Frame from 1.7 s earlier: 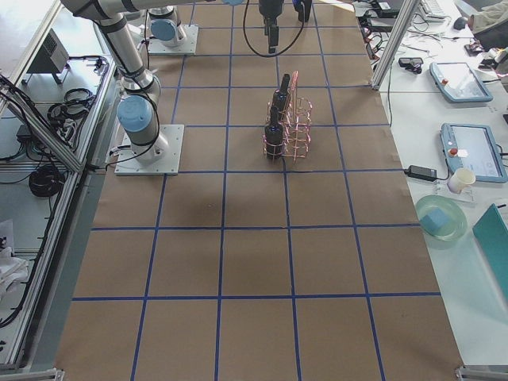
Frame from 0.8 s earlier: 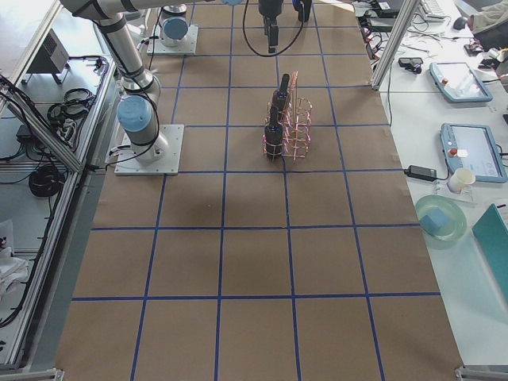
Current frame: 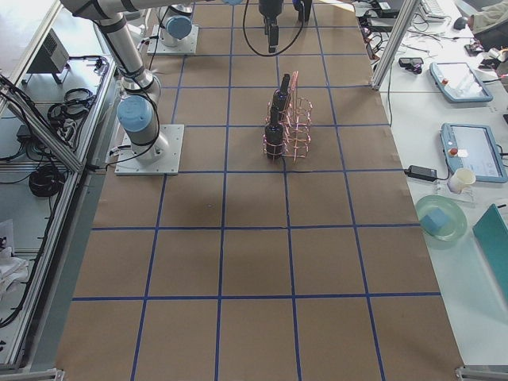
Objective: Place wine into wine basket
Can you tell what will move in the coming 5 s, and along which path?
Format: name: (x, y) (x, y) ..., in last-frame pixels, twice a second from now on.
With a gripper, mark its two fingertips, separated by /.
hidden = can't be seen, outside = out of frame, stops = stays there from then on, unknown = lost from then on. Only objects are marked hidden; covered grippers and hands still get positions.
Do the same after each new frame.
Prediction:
dark wine bottle: (305, 5) (305, 4) (305, 3) (295, 13) (282, 26) (271, 38) (264, 46) stops
robot's left gripper: outside outside outside outside outside/(283, 3) (270, 18)/(272, 22) (266, 23)/(268, 27) (266, 24)/(268, 29) (269, 11)/(274, 20) outside outside
robot's right gripper: (268, 37)/(271, 54) (267, 37)/(271, 54) (268, 37)/(271, 54) (267, 37)/(271, 54) (267, 37)/(271, 54) (267, 38)/(271, 55) (267, 38)/(271, 55) (268, 37)/(271, 54) (268, 37)/(271, 54) (267, 35)/(270, 52) (260, 25)/(263, 41)

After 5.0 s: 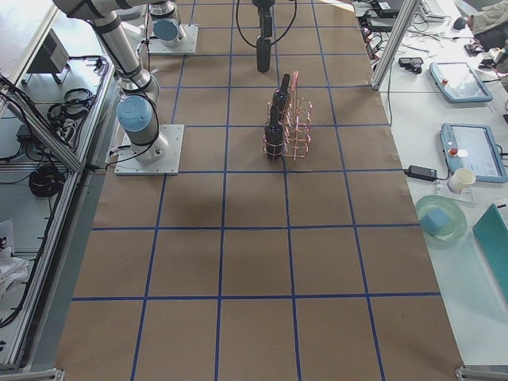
robot's right gripper: (261, 26)/(264, 42) (249, 9)/(250, 24) (250, 5)/(248, 19) (253, 13)/(252, 25) (257, 18)/(258, 30) (259, 21)/(260, 32) (262, 25)/(263, 33) (264, 26)/(264, 32) (264, 27)/(265, 31) (266, 23)/(267, 27) (269, 28)/(269, 32)

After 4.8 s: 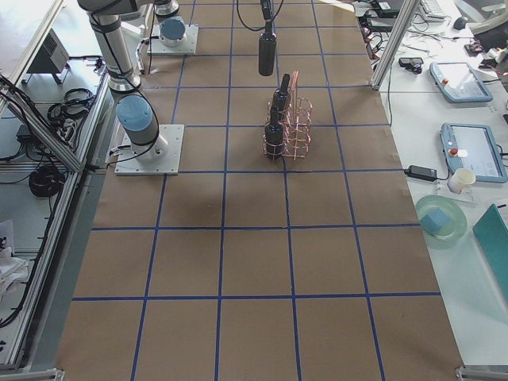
dark wine bottle: (268, 49) (262, 64) (264, 73) (270, 82) (277, 92) (280, 100) (279, 106) (278, 113) (277, 116) stops
robot's right gripper: (269, 25)/(270, 29) (267, 37)/(266, 42) (270, 51)/(270, 56) (277, 61)/(277, 67) (285, 67)/(285, 73) (287, 74)/(287, 80) (286, 80)/(286, 86) (284, 87)/(284, 93) (283, 91)/(283, 96) (281, 95)/(280, 101) (283, 85)/(282, 99)

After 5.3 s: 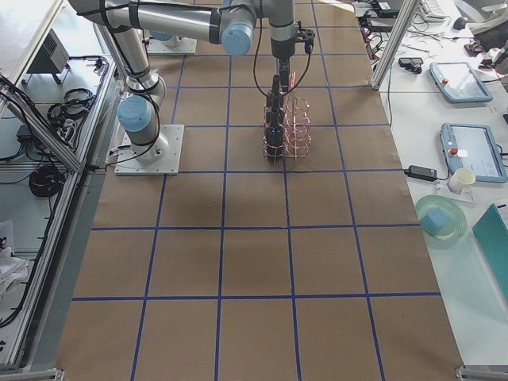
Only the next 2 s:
robot's right gripper: (284, 71)/(284, 87) (269, 34)/(269, 49) (268, 26)/(270, 40) (267, 29)/(270, 43) (267, 32)/(269, 46)

